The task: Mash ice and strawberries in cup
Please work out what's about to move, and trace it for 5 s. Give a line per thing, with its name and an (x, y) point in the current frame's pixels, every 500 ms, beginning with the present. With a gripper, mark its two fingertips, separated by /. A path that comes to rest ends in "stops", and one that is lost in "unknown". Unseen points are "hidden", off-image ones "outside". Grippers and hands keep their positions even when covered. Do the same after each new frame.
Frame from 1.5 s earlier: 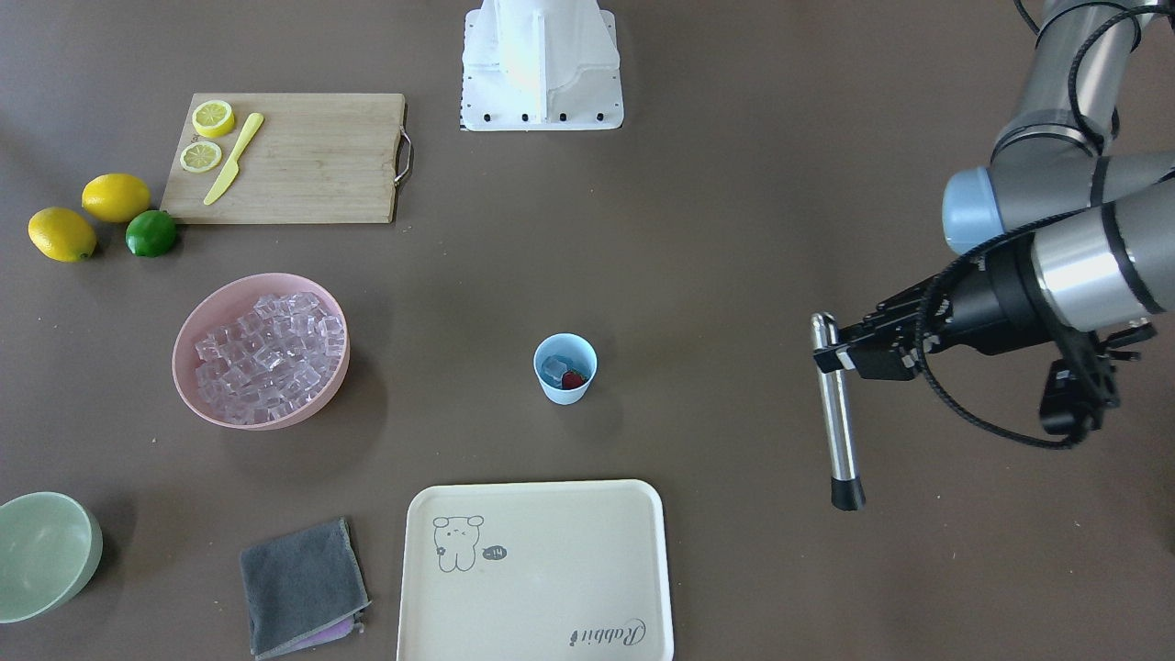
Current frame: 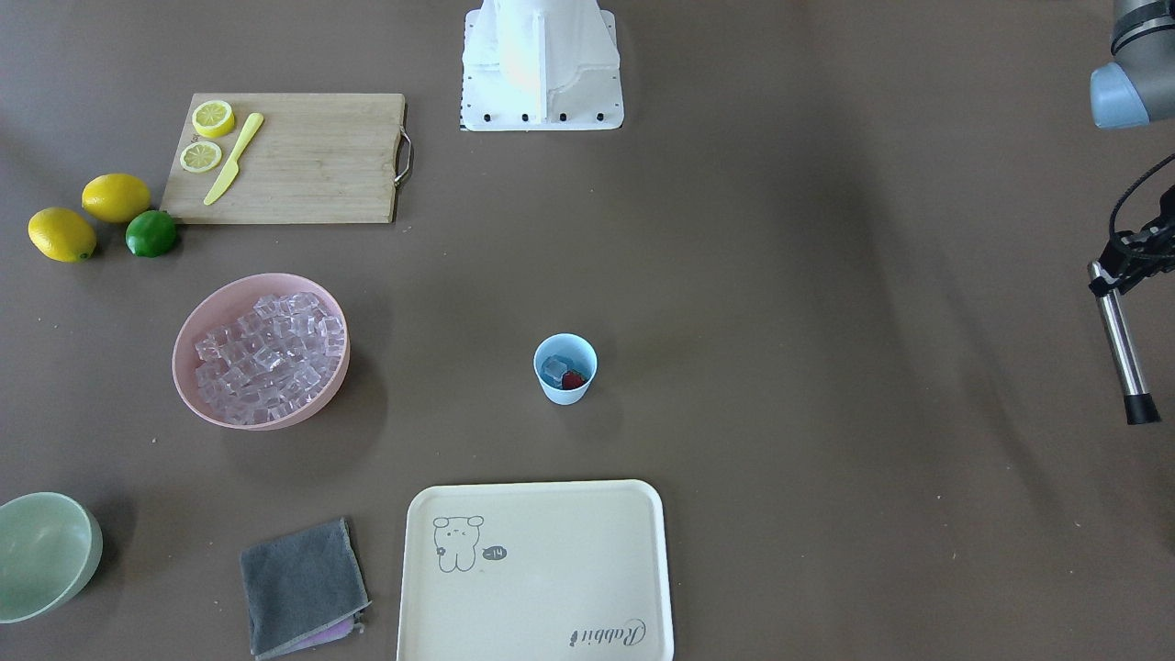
steel muddler with black tip: (1122, 345) (1085, 347) (1049, 350) (1030, 351) stops
robot's left gripper: (1111, 291)/(1095, 292) (1074, 291)/(1056, 291) (1053, 294)/(1035, 294) (1067, 290)/(1011, 286) (1127, 324)/(1065, 323) outside outside outside outside outside outside

